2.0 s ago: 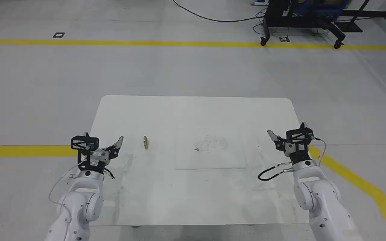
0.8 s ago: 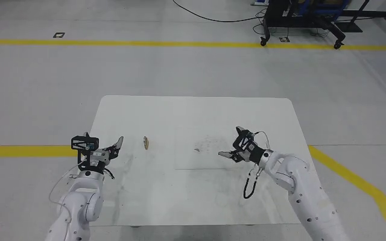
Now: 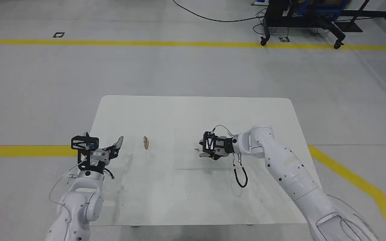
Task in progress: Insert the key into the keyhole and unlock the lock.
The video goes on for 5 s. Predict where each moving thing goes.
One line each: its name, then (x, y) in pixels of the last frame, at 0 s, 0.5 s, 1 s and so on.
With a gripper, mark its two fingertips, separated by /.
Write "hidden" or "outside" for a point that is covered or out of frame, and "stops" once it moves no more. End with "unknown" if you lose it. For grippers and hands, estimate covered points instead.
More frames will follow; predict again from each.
small silver key: (197, 149) (197, 149) (197, 150) (197, 151) (196, 151) (196, 149) (197, 148) (195, 145) (189, 141) (183, 142) (179, 141)
robot's left gripper: (91, 132)/(129, 137) (91, 132)/(129, 137) (91, 132)/(129, 137) (91, 132)/(129, 137) (132, 131)/(166, 152) (153, 132)/(178, 157) (148, 129)/(175, 151) (141, 125)/(170, 142) (146, 126)/(166, 144) (167, 133)/(165, 151) (174, 142)/(174, 152)
robot's right gripper: (202, 160)/(203, 144) (197, 159)/(198, 144) (197, 151)/(197, 151) (198, 152)/(198, 152) (196, 151)/(196, 151) (196, 150)/(196, 150) (198, 149)/(198, 149) (194, 148)/(194, 147) (194, 140)/(194, 140) (186, 138)/(186, 138) (182, 139)/(182, 139)

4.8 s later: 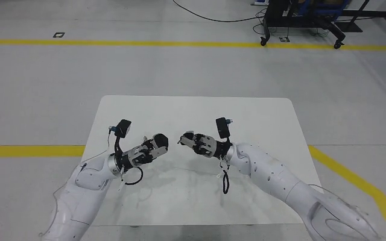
small silver key: (180, 142) (177, 141) (176, 143) (175, 143) (172, 140) (169, 138) (172, 147) (181, 157) (185, 151) (189, 146) (197, 139)
robot's left gripper: (172, 140)/(170, 152) (176, 143)/(177, 154) (178, 144)/(179, 153) (178, 147)/(178, 148) (176, 145)/(176, 146) (171, 141)/(171, 141) (175, 154)/(175, 155) (181, 160)/(181, 160) (182, 161)/(183, 161) (175, 149)/(180, 161) (135, 129)/(161, 145)
robot's right gripper: (184, 139)/(184, 139) (181, 139)/(181, 138) (179, 140)/(179, 140) (179, 141)/(179, 141) (178, 146)/(178, 139) (183, 156)/(183, 131) (192, 159)/(195, 131) (186, 164)/(187, 150) (184, 161)/(184, 159) (191, 149)/(191, 148) (214, 129)/(214, 129)

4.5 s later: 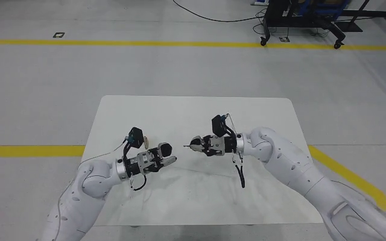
small silver key: (189, 146) (197, 139) (204, 132) (210, 127) (210, 127) (210, 127) (206, 126) (197, 126) (196, 125) (195, 126) (193, 128)
brass padlock: (146, 143) (147, 143) (148, 143) (147, 143) (148, 143) (154, 139) (161, 136) (168, 132) (170, 127) (173, 121) (178, 114)
robot's left gripper: (175, 149)/(180, 161) (135, 129)/(161, 145) (140, 132)/(161, 142) (146, 137)/(155, 141) (149, 140)/(150, 140) (156, 136)/(157, 137) (162, 132)/(162, 132) (175, 129)/(175, 129) (176, 122)/(176, 121) (176, 115)/(176, 115) (183, 112)/(183, 112)
robot's right gripper: (191, 149)/(191, 148) (214, 129)/(214, 129) (214, 129)/(214, 129) (214, 129)/(214, 129) (214, 129)/(214, 129) (214, 129)/(214, 129) (211, 132)/(211, 131) (201, 128)/(201, 128) (200, 127)/(200, 127) (194, 130)/(194, 130) (197, 131)/(197, 131)

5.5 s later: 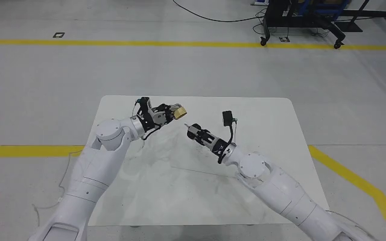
small silver key: (188, 127) (189, 124) (189, 121) (189, 120) (190, 122) (190, 124) (190, 124) (190, 123) (190, 122) (189, 120) (188, 119)
robot's right gripper: (191, 129)/(191, 129) (190, 127)/(190, 127) (192, 124)/(192, 124) (191, 122)/(191, 123) (191, 126)/(191, 126) (193, 127)/(193, 127) (192, 126)/(192, 126) (192, 127)/(192, 127) (191, 126)/(192, 126) (192, 123)/(192, 123) (192, 120)/(196, 128)

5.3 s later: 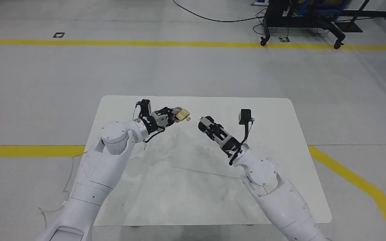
small silver key: (187, 117) (189, 122) (188, 121) (187, 120) (186, 119) (186, 119) (188, 118) (191, 118) (193, 129) (195, 147) (194, 151)
brass padlock: (182, 113) (185, 119) (184, 117) (183, 114) (182, 112) (182, 112) (183, 112) (185, 112) (188, 122) (193, 139) (192, 143)
robot's left gripper: (187, 112)/(187, 112) (193, 119)/(193, 119) (190, 112)/(190, 112) (190, 108)/(190, 108) (191, 109)/(191, 109) (192, 110)/(192, 110) (192, 110)/(192, 109) (188, 106)/(188, 106) (193, 116)/(193, 115) (196, 135)/(196, 135) (193, 139)/(196, 140)
robot's right gripper: (203, 118)/(204, 121) (195, 120)/(195, 120) (199, 118)/(198, 119) (198, 119)/(189, 130) (193, 117)/(186, 127) (189, 121)/(189, 121) (193, 119)/(193, 119) (201, 114)/(196, 120) (263, 111)/(239, 120) (282, 116)/(257, 122) (282, 116)/(257, 122)

